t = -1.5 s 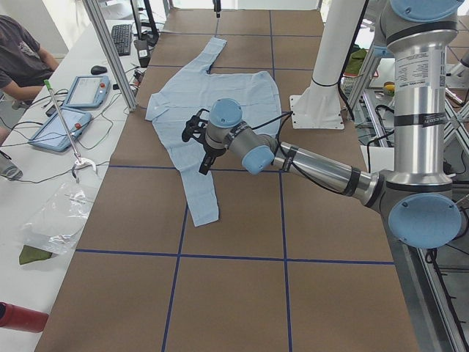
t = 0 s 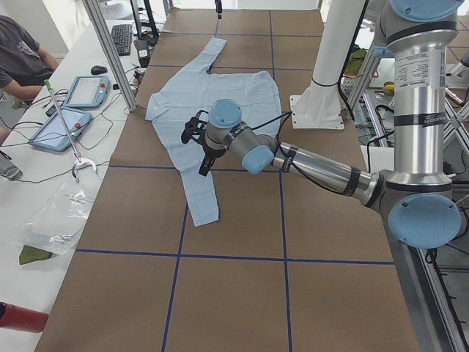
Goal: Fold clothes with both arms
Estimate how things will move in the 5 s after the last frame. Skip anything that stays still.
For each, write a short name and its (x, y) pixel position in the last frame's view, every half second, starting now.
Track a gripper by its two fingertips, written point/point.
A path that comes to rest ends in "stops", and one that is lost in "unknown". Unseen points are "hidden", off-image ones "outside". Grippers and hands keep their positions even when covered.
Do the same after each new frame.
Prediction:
robot's left gripper: (204, 172)/(215, 152) (202, 183)/(211, 163) (202, 188)/(211, 167) (203, 186)/(211, 165) (203, 184)/(211, 163) (204, 183)/(211, 162) (204, 183)/(211, 162) stops
robot's right gripper: (220, 19)/(218, 12) (223, 21)/(223, 14) (219, 26)/(219, 19) (213, 30)/(213, 23) (214, 36)/(213, 29) (215, 39)/(213, 33) (215, 39)/(214, 35) (212, 36)/(212, 36) (210, 32)/(210, 32) (210, 52)/(210, 52) (197, 83)/(197, 83)

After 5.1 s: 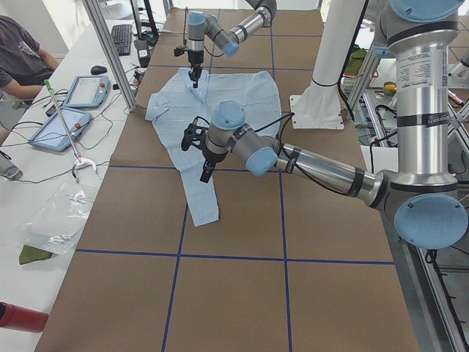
robot's left gripper: (204, 179)/(211, 158) (204, 178)/(212, 157) (202, 184)/(209, 163) (195, 195)/(201, 175) (189, 215)/(193, 195) (193, 227)/(196, 208) (198, 224)/(201, 208) (201, 224)/(203, 213) (202, 224)/(203, 216) (201, 210)/(201, 210) (197, 168)/(197, 168)
robot's right gripper: (195, 88)/(195, 88) (197, 100)/(197, 100) (196, 105)/(197, 105) (195, 107)/(201, 103) (196, 90)/(204, 85) (202, 80)/(209, 76) (204, 80)/(210, 76) (204, 80)/(211, 76) (204, 81)/(211, 76) (205, 80)/(211, 76) (208, 72)/(214, 68)

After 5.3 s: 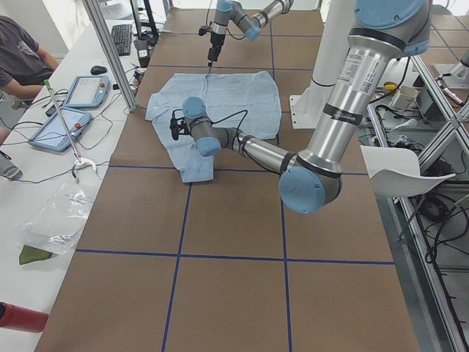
robot's left gripper: (199, 140)/(199, 140) (196, 94)/(196, 94) (196, 73)/(196, 73) (198, 67)/(197, 67) (199, 69)/(195, 59) (208, 72)/(204, 60) (215, 84)/(211, 71) stops
robot's right gripper: (210, 66)/(215, 61) (212, 50)/(215, 44) (214, 44)/(216, 37) (215, 42)/(217, 35) (216, 42)/(217, 36) (223, 55)/(227, 49) (247, 72)/(254, 67) (257, 73)/(263, 68) (260, 73)/(265, 70) (264, 73)/(265, 73) (268, 69)/(268, 69)

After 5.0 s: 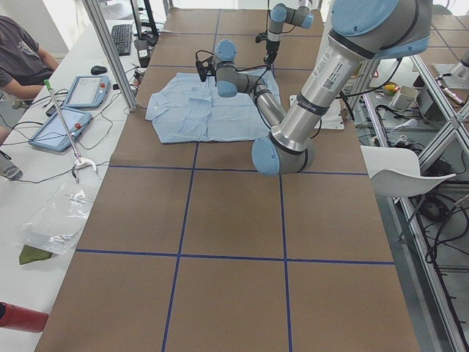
light blue shirt: (215, 107) (215, 107) (215, 106) (215, 106) (215, 106) (215, 106) (215, 104) (213, 103) (203, 103) (196, 104) (192, 104)
robot's left gripper: (217, 86)/(213, 73) (240, 103)/(235, 91) (265, 126)/(260, 115) (274, 135)/(269, 127) (275, 137)/(271, 130) (275, 138)/(272, 134) (274, 135)/(274, 135) (272, 119)/(272, 119) (242, 107)/(242, 107) (217, 103)/(217, 103) (190, 114)/(190, 113)
robot's right gripper: (268, 69)/(268, 69) (269, 68)/(269, 68) (269, 68)/(269, 68) (269, 68)/(269, 68) (269, 67)/(269, 67) (269, 67)/(269, 67) (268, 66)/(268, 66) (265, 59)/(265, 59) (250, 47)/(250, 47) (233, 37)/(233, 37) (210, 46)/(210, 46)

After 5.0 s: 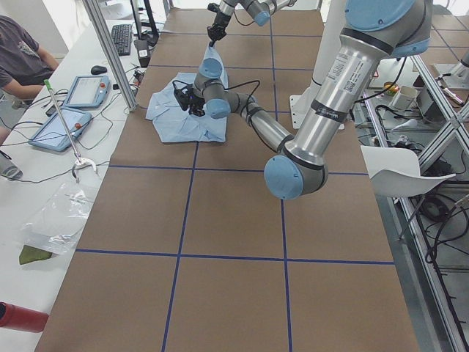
robot's left gripper: (192, 113)/(191, 113) (176, 124)/(176, 124) (166, 129)/(166, 129) (165, 133)/(165, 133) (165, 135)/(164, 134) (165, 139)/(161, 130) stops
robot's right gripper: (211, 46)/(211, 46) (197, 55)/(197, 55) (187, 61)/(187, 61) (182, 65)/(182, 65) (181, 67)/(182, 67) (180, 67)/(185, 67) (203, 68)/(209, 67) (215, 72)/(221, 71) (216, 74)/(222, 72) (219, 74)/(219, 74) (226, 68)/(226, 68)

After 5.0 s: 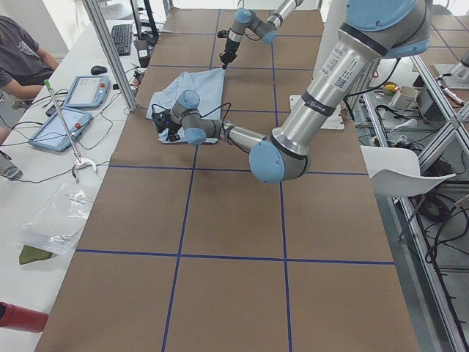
light blue shirt: (189, 107) (216, 95) (242, 89) (254, 88) (254, 88) (254, 88) (254, 88) (254, 88) (253, 89) (249, 92) (245, 95)
robot's left gripper: (167, 140)/(163, 130) (170, 136)/(166, 126) (180, 128)/(176, 118) (210, 115)/(205, 106) (234, 118)/(228, 109) (245, 122)/(238, 113) (244, 120)/(239, 113) (243, 120)/(239, 114) (242, 120)/(239, 117) (233, 119)/(233, 119) (198, 123)/(198, 123)
robot's right gripper: (224, 68)/(224, 68) (261, 63)/(261, 63) (301, 60)/(301, 60) (296, 63)/(304, 56) (256, 65)/(268, 61) (243, 64)/(256, 61) (238, 62)/(251, 61) (236, 61)/(249, 60) (235, 60)/(247, 59) (232, 57)/(244, 56) (230, 55)/(243, 55)

